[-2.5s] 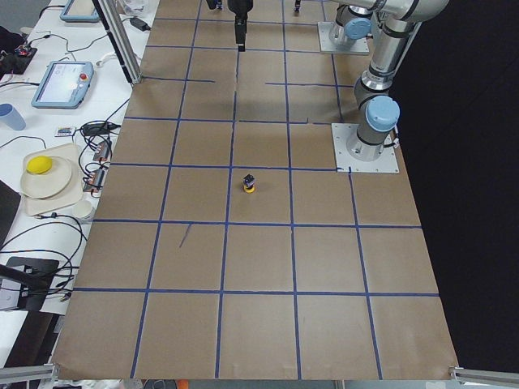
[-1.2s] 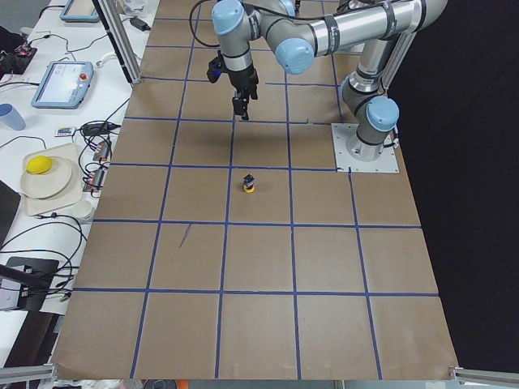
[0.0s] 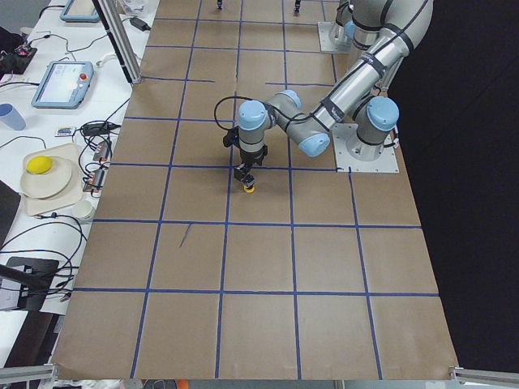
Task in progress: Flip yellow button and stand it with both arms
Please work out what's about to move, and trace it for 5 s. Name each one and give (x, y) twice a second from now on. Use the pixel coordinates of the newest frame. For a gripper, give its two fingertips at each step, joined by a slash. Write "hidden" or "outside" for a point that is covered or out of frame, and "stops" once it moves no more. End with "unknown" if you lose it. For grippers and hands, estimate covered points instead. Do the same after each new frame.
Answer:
robot's left gripper: (244, 182)/(258, 167) (241, 185)/(256, 170) (239, 187)/(255, 174) (242, 187)/(255, 177) (245, 182)/(252, 175) (250, 152)/(256, 144) (251, 96)/(255, 87) (253, 41)/(254, 30) (261, 4)/outside outside outside

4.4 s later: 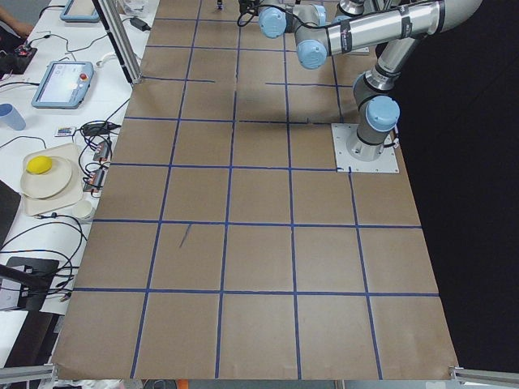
robot's left gripper: outside outside outside outside outside outside (254, 20)/outside (251, 47)/(251, 24) (244, 57)/(243, 36) (241, 60)/(243, 43) (240, 59)/(245, 44)

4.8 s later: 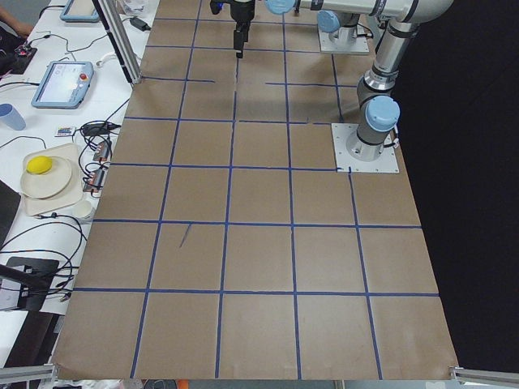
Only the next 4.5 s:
robot's right gripper: outside outside (260, 2)/(255, 2) (262, 5)/(253, 4) outside outside outside outside outside outside

